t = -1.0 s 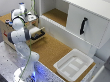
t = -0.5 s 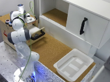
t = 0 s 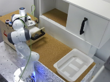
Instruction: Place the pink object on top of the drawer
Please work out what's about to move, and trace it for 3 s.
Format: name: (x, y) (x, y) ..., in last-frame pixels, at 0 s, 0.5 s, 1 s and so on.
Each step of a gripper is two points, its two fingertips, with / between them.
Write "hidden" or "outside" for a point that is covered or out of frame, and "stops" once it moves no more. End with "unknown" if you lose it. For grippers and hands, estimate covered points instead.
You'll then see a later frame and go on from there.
pink block: hidden hidden hidden hidden (28, 25) (30, 22) (31, 19)
gripper: (29, 27)/(23, 29) (29, 28)/(24, 30) (29, 29)/(24, 31) (28, 30)/(25, 31) (29, 26)/(27, 27) (30, 19)/(28, 20) (33, 16)/(31, 18)

